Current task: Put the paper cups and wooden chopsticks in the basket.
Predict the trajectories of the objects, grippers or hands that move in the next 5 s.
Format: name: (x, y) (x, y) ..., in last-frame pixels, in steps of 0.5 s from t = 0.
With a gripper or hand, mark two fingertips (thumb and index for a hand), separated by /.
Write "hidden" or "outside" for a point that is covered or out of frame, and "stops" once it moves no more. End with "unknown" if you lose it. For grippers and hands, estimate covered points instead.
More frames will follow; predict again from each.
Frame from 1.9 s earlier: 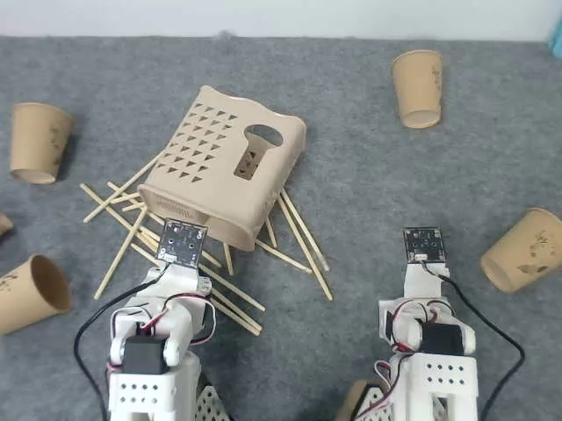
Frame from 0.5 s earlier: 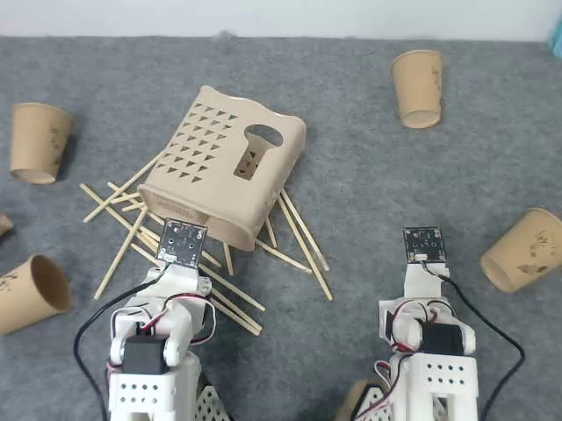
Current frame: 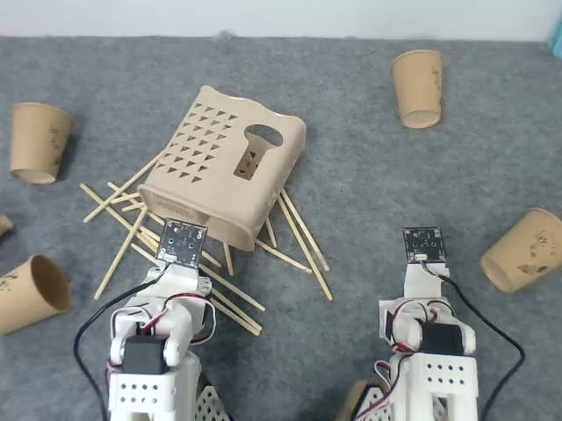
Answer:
beige perforated plastic basket: (226, 167) (226, 167) (226, 167) (226, 167) (237, 160) stops
brown paper cup: (418, 88) (418, 88) (418, 88) (418, 88) (418, 88) (418, 88) (418, 88) (417, 75) (375, 82) (360, 91) (353, 99)
left gripper: (180, 282)/(189, 284) (178, 277)/(187, 279) (140, 213)/(151, 209) (145, 198)/(170, 193) (156, 188)/(147, 173) (157, 185)/(146, 168) (158, 182)/(145, 162) stops
right gripper: (423, 288)/(414, 288) (436, 285)/(427, 285) (453, 282)/(437, 281) (458, 261)/(425, 260) (476, 216)/(441, 213) (453, 170)/(426, 175) (430, 125)/(412, 137) (424, 102)/(408, 117) (427, 95)/(410, 110) (439, 95)/(417, 107) (452, 96)/(426, 105)
hand on the right: outside outside outside outside outside outside outside (416, 407)/(427, 382) (443, 417)/(452, 399) outside outside

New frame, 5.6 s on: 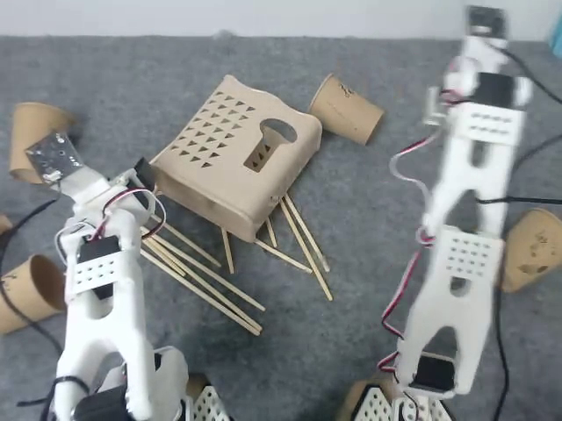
beige perforated plastic basket: (238, 158) (238, 158) (238, 158) (237, 157) (233, 154) (228, 151) (217, 123) (163, 80) (101, 54) (74, 58) (74, 74)
left gripper: (158, 182)/(144, 160) (154, 184)/(149, 165) (158, 145)/(191, 128) (264, 143)/(298, 148) (266, 140)/(297, 143) (268, 137)/(296, 139) (260, 111)/(283, 112) (207, 63)/(231, 56) (138, 27)/(165, 12) (94, 24)/(118, 1) (100, 39)/(124, 14)
right gripper: (467, 96)/(436, 102) (474, 195)/(446, 205) (450, 241)/(431, 247) stops

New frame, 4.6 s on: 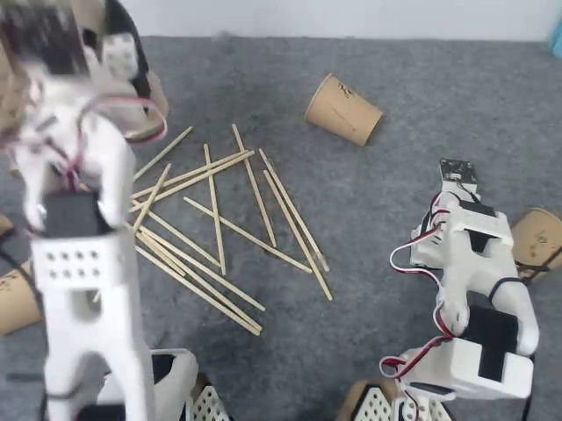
beige perforated plastic basket: (72, 61) (75, 77) (88, 81) (105, 90) (100, 81) (109, 86) (119, 91) (128, 96) (157, 115) (173, 119) (173, 119)
wooden chopstick: (215, 210) (215, 210) (215, 210) (215, 210) (215, 210) (215, 210) (215, 210) (215, 210) (224, 206) (230, 204) (230, 204)
wooden chopstick: (187, 183) (187, 183) (187, 183) (187, 183) (187, 183) (187, 183) (187, 183) (187, 183) (194, 176) (195, 168) (195, 168)
wooden chopstick: (178, 179) (178, 179) (178, 179) (178, 179) (178, 179) (178, 179) (178, 179) (178, 179) (178, 170) (176, 160) (176, 160)
wooden chopstick: (133, 231) (133, 231) (133, 231) (133, 231) (133, 231) (133, 231) (133, 231) (133, 231) (139, 220) (149, 206) (148, 207)
left gripper: (88, 26)/(111, 2) (104, 42)/(127, 18) (123, 54)/(145, 30) (143, 70)/(165, 53) (148, 75)/(176, 68) (144, 77)/(175, 69) (140, 79)/(174, 70) (136, 81)/(173, 70) (128, 92)/(161, 83) (110, 102)/(136, 98) (92, 85)/(117, 73)

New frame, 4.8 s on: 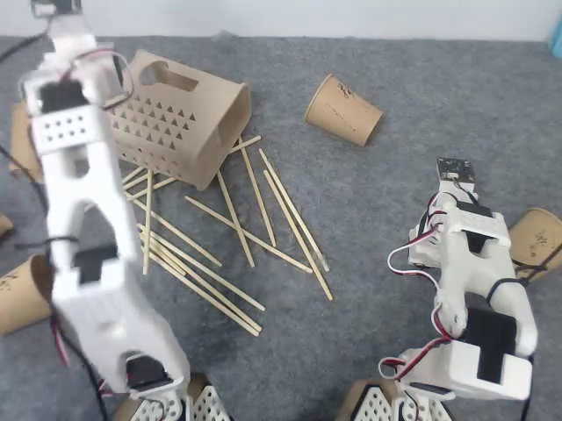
beige perforated plastic basket: (173, 119) (173, 119) (173, 119) (175, 121) (176, 126) (172, 132) (173, 131) (179, 129) (206, 110) (217, 95) (217, 87)
brown paper cup: (344, 110) (344, 110) (344, 110) (344, 110) (344, 110) (344, 110) (344, 110) (344, 110) (344, 110) (344, 110) (353, 98)
wooden chopstick: (230, 204) (230, 204) (230, 204) (231, 204) (231, 205) (228, 205) (229, 205) (231, 204) (243, 202) (253, 200) (255, 199)
wooden chopstick: (255, 185) (255, 185) (255, 185) (255, 185) (255, 185) (255, 185) (255, 185) (256, 185) (267, 182) stops
wooden chopstick: (195, 168) (195, 168) (195, 168) (197, 169) (198, 172) (195, 176) (196, 176) (200, 176) (219, 182) (268, 148) (279, 136)
wooden chopstick: (176, 160) (176, 160) (176, 160) (177, 161) (175, 166) (169, 174) (170, 174) (174, 174) (207, 165) (236, 153) (241, 151)
wooden chopstick: (148, 207) (148, 207) (148, 207) (151, 207) (151, 210) (146, 217) (146, 217) (146, 220) (220, 181) (238, 172) (237, 172)
left gripper: (92, 81)/(119, 68) (92, 92)/(116, 79) (99, 99)/(125, 84) (111, 106)/(139, 93) (119, 110)/(149, 102) (100, 108)/(129, 96) (77, 113)/(103, 98) (101, 118)/(128, 103) (137, 111)/(165, 99) (158, 106)/(178, 88) (163, 99)/(179, 77)

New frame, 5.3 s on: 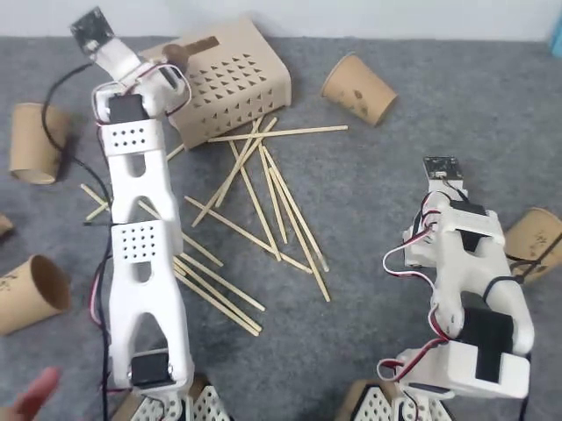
beige perforated plastic basket: (217, 83) (217, 83) (217, 83) (217, 83) (217, 83) (217, 83) (217, 83) (217, 83) (217, 83) (223, 77) (228, 71)
left gripper: (165, 95)/(178, 70) (162, 86)/(182, 39) (161, 88)/(167, 58) (143, 81)/(143, 53) (141, 80)/(142, 41) (148, 81)/(172, 34) (161, 98)/(191, 55) (173, 133)/(199, 82) (185, 144)/(208, 99) (204, 132)/(229, 85) (219, 116)/(241, 70)
hand on the left: (22, 418)/(54, 371) (44, 405)/(67, 366) (4, 410)/(23, 376) outside outside outside outside outside outside outside outside

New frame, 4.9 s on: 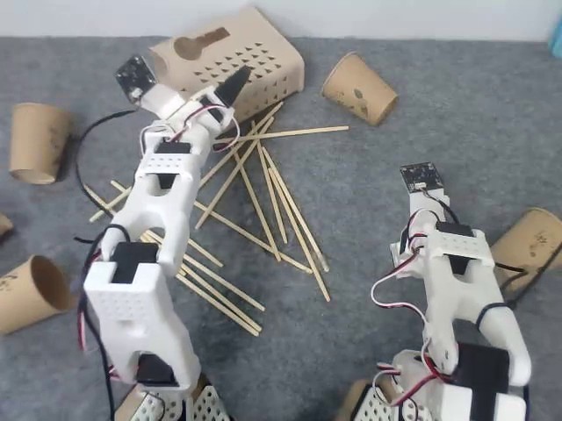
beige perforated plastic basket: (228, 71) (228, 69) (209, 70) (192, 73) (177, 78) (161, 82) (161, 68) (164, 51) (191, 47) stops
wooden chopstick: (278, 134) (279, 138) (279, 139) (282, 143) (285, 148) (287, 153) stops
wooden chopstick: (236, 149) (236, 149) (220, 167) (213, 177) (210, 182) (207, 188) stops
left gripper: (220, 118)/(248, 68) (217, 106)/(215, 76) (192, 82)/(188, 62) (173, 70)/(170, 50) (156, 60)/(154, 41) (139, 51)/(138, 32) (147, 42)/(146, 22) (161, 33)/(161, 13) (182, 26)/(189, 7) (183, 39)/(240, 23) (183, 54)/(237, 51)

